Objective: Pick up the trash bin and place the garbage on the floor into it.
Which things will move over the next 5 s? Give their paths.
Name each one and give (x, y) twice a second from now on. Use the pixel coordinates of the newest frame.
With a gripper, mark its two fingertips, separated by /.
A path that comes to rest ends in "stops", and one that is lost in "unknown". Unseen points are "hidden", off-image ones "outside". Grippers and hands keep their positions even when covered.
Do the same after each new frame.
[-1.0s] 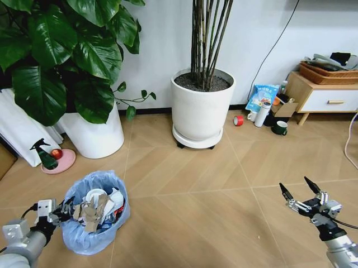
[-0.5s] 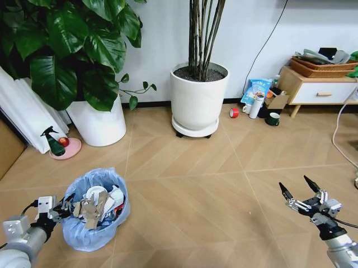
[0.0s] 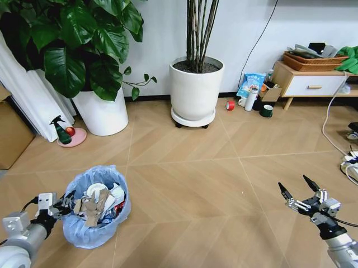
trash bin with blue liner: (96, 207) (96, 204) (96, 202) (96, 201) (96, 201) (96, 201) (98, 203) (101, 199) (99, 202) (97, 198) (94, 194)
robot's left gripper: (74, 193)/(74, 193) (73, 191)/(73, 191) (73, 188)/(73, 188) (72, 187)/(72, 187) (72, 187)/(72, 187) (73, 187)/(73, 187) (74, 188)/(74, 188) (78, 185)/(78, 185) (78, 189)/(78, 189) (76, 181)/(78, 181) (61, 171)/(76, 168)
robot's right gripper: (302, 177)/(281, 185) (302, 178)/(281, 186) (300, 177)/(280, 186) (300, 177)/(279, 185) (300, 178)/(280, 187) (301, 178)/(281, 187) (302, 178)/(282, 187) (302, 182)/(282, 191) (304, 188)/(284, 196) (304, 188)/(283, 196) (304, 178)/(282, 186)

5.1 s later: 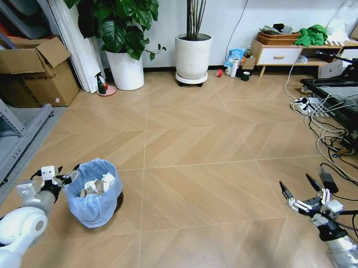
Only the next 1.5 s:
robot's left gripper: (63, 167)/(80, 165) (87, 170)/(108, 169) (89, 176)/(109, 172) (89, 176)/(109, 173)
robot's right gripper: (305, 175)/(283, 182) (271, 155)/(255, 156) (236, 152)/(222, 154) (236, 152)/(222, 154)

